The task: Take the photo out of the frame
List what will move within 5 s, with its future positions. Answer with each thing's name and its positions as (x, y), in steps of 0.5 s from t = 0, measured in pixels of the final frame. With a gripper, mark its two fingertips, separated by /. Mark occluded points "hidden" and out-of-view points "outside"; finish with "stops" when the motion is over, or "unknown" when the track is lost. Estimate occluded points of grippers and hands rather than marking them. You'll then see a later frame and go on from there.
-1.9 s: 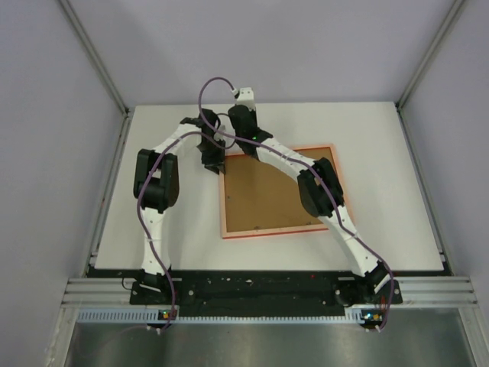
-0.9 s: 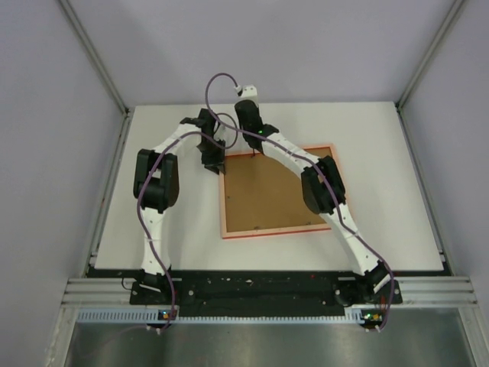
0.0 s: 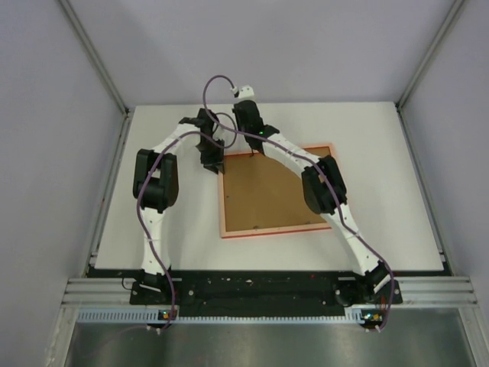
red picture frame: (280, 189) (280, 189) (277, 188) (270, 188) (266, 187) stops
brown backing board: (280, 189) (280, 189) (277, 188) (270, 188) (266, 187) stops
red-handled screwdriver: (250, 138) (277, 134) (327, 137) (352, 150) (355, 157) (345, 158) (338, 160) stops
robot's left gripper: (218, 173)/(223, 173) (218, 173)/(223, 173) (212, 173)/(219, 173) (203, 173)/(211, 172) (202, 173)/(210, 172) (202, 173)/(209, 172) (197, 173)/(210, 171) (193, 157)/(210, 157) (197, 173)/(213, 184) (230, 196)/(237, 217) (244, 211)/(247, 230)
robot's right gripper: (241, 118)/(244, 117) (254, 122)/(258, 121) (337, 111)/(341, 111) (348, 131)/(351, 131) (344, 150)/(348, 150) (337, 150)/(350, 150) (334, 150)/(351, 150) (333, 137)/(353, 136) (329, 160)/(347, 158) (324, 181)/(340, 181) (330, 175)/(346, 172)

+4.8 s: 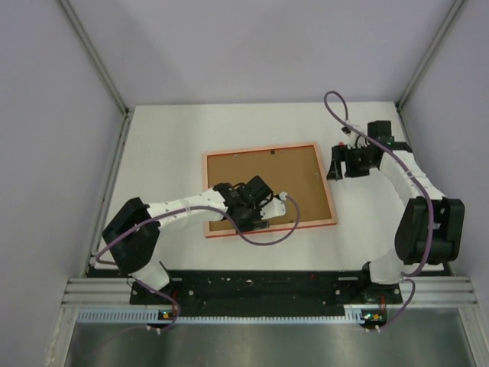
red picture frame: (265, 187) (265, 187) (265, 185) (265, 183) (264, 181) (264, 180) (265, 179) (265, 179) (265, 179) (264, 179) (266, 175)
brown backing board: (265, 187) (265, 187) (265, 185) (265, 183) (264, 181) (264, 180) (265, 179) (265, 179) (265, 179) (264, 179) (266, 175)
robot's left gripper: (242, 207)/(245, 227) (249, 215)/(252, 233) (252, 222)/(254, 231) (254, 225)/(254, 226) (253, 220)/(253, 223) (254, 218)/(255, 220) (256, 216)/(256, 219) (256, 216)/(257, 218) (256, 216)/(256, 218) (256, 217)/(257, 219) (252, 202)/(256, 216)
robot's right gripper: (328, 178)/(344, 175) (332, 179)/(349, 172) (334, 186)/(350, 176) (337, 204)/(349, 182) (335, 234)/(332, 209) (327, 240)/(324, 218) (328, 222)/(329, 201) (319, 221)/(317, 202) (305, 214)/(304, 200) (298, 203)/(298, 198) (299, 198)/(299, 195)

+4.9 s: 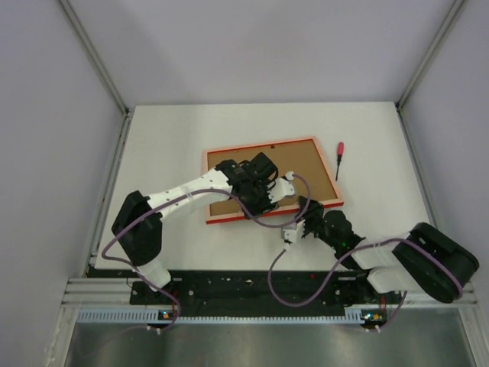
red picture frame: (267, 177) (262, 162) (256, 165) (256, 160) (258, 145) (261, 128) (268, 122) (272, 120) (265, 130) (261, 144) (270, 143)
sunset photo: hidden hidden hidden (258, 156) (258, 146) (261, 129) (268, 123) (272, 121) (265, 131) (261, 144) (270, 144)
brown backing board: (267, 177) (262, 161) (256, 164) hidden hidden hidden hidden hidden hidden hidden hidden
robot's left gripper: (253, 206)/(256, 218) (225, 156)/(237, 175) (186, 129)/(207, 148) (178, 125)/(201, 144) (172, 124)/(196, 143) (174, 127)/(197, 145) (176, 129)/(198, 147) (178, 131)/(200, 149) stops
robot's right gripper: (299, 200)/(299, 196) (290, 183)/(291, 178) (284, 177)/(284, 172) (279, 160)/(279, 154) (279, 135)/(279, 130) (285, 117)/(286, 113) (284, 115)/(286, 112) (284, 114)/(286, 111) (280, 115)/(282, 113) (283, 117)/(285, 116) (297, 112)/(299, 112)

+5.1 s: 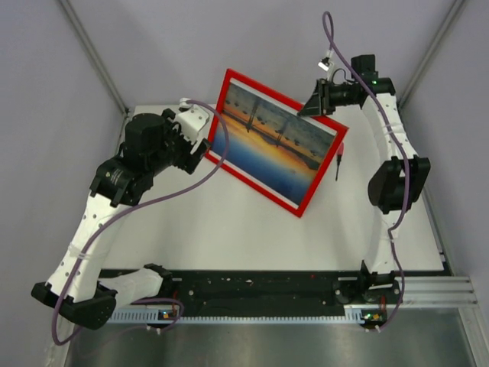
red picture frame: (271, 143) (267, 160) (262, 175) (263, 177) (262, 173) (261, 175) (261, 175) (264, 172) (274, 171) (285, 170) (291, 170)
sunset photo: (271, 144) (267, 161) (262, 175) (262, 178) (261, 175) (261, 175) (261, 175) (264, 172) (274, 171) (285, 170) (291, 170)
robot's left gripper: (180, 134)/(202, 151) (181, 135)/(202, 152) (189, 152)/(207, 169) (197, 176)/(212, 192) (201, 187)/(214, 201) (202, 186)/(216, 199) (197, 184)/(211, 196) (195, 172)/(209, 184) (203, 156)/(216, 167) (220, 146)/(232, 158) (228, 148)/(241, 160)
robot's right gripper: (298, 116)/(300, 115) (301, 141)/(303, 142) (300, 168)/(303, 169) (300, 169)/(303, 169) (298, 168)/(305, 168) (299, 167)/(317, 166) (302, 171)/(320, 167) (303, 175)/(315, 173) (312, 191)/(324, 187) (321, 201)/(333, 196) (327, 201)/(343, 197)

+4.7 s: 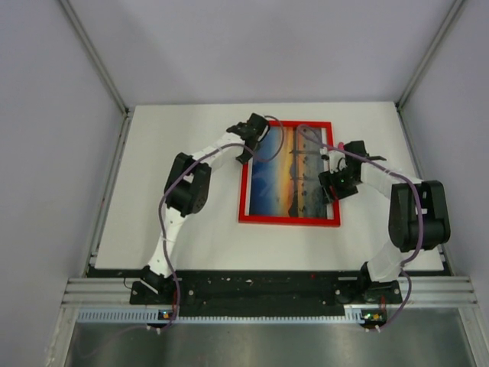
red picture frame: (290, 171) (292, 170) (292, 168) (292, 167) (292, 167) (291, 167) (291, 167) (290, 166) (290, 162) (287, 158) (261, 152)
robot's left gripper: (225, 146)/(237, 158) (225, 144)/(240, 156) (232, 140)/(248, 151) (237, 151)/(253, 160) (237, 152)/(252, 160) (238, 158)/(251, 165) (240, 159)/(251, 165) (242, 160)/(250, 164) (241, 159)/(249, 162) (239, 153)/(247, 156) (213, 146)/(221, 149)
robot's right gripper: (324, 203)/(337, 198) (326, 191)/(342, 187) (326, 174)/(340, 172) (327, 169)/(340, 168) (329, 169)/(341, 168) (330, 169)/(340, 168) (332, 170)/(339, 169) (334, 171)/(335, 170) (334, 168)/(335, 168) (333, 163)/(335, 163) (309, 156)/(311, 155)

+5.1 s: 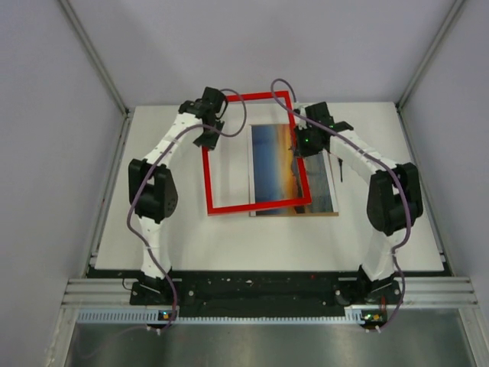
red picture frame: (252, 151) (219, 159) (191, 166) (185, 169) (180, 172) stops
robot's left gripper: (201, 146)/(209, 149) (159, 156)/(167, 159) (139, 161)/(146, 163) (139, 166)/(145, 168) (135, 158)/(150, 164) (132, 142)/(151, 148) (192, 118)/(211, 128) (234, 139)/(252, 148) (244, 151)/(261, 157) (240, 155)/(257, 160) (240, 156)/(258, 161)
robot's right gripper: (297, 155)/(299, 154) (256, 163)/(258, 162) (232, 174)/(234, 173) (226, 175)/(228, 175) (211, 187)/(224, 181) (219, 153)/(239, 144) (283, 125)/(305, 116) (319, 159)/(337, 158) (323, 170)/(341, 170) (322, 176)/(340, 176) (324, 179)/(340, 179)

